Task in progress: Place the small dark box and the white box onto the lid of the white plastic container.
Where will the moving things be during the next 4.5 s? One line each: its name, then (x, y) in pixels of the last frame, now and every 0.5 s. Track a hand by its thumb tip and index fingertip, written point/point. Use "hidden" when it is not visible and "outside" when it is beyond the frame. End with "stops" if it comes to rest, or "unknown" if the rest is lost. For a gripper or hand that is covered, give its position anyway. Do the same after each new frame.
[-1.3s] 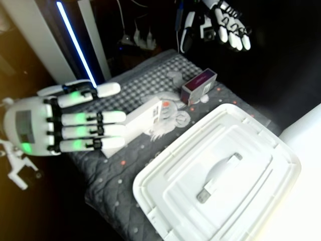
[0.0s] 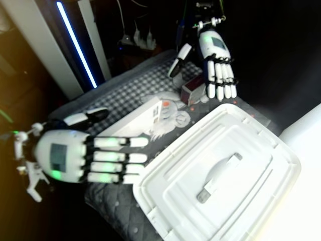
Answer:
small dark box: (199, 87) (198, 86) (197, 85) (199, 85) (207, 83) (227, 93) (237, 110) (239, 136) (244, 143) (245, 142)
flat white box: (132, 128) (132, 126) (132, 125) (131, 124) (137, 119) (157, 129) (176, 152) (193, 180) (200, 190) (203, 196)
left robot hand: (107, 112)/(148, 142) (112, 115)/(145, 137) (117, 118)/(143, 133) (120, 120)/(141, 131) (124, 118)/(145, 128) (143, 129)/(164, 139) (161, 145)/(185, 159) (174, 152)/(215, 172) (161, 117)/(211, 124) (150, 91)/(201, 88)
right robot hand: (170, 76)/(211, 98) (175, 79)/(204, 97) (180, 81)/(196, 95) (186, 82)/(195, 94) (194, 76)/(206, 90) (213, 86)/(230, 101) (222, 103)/(244, 118) (220, 118)/(258, 143) (210, 90)/(270, 87) (202, 68)/(273, 41)

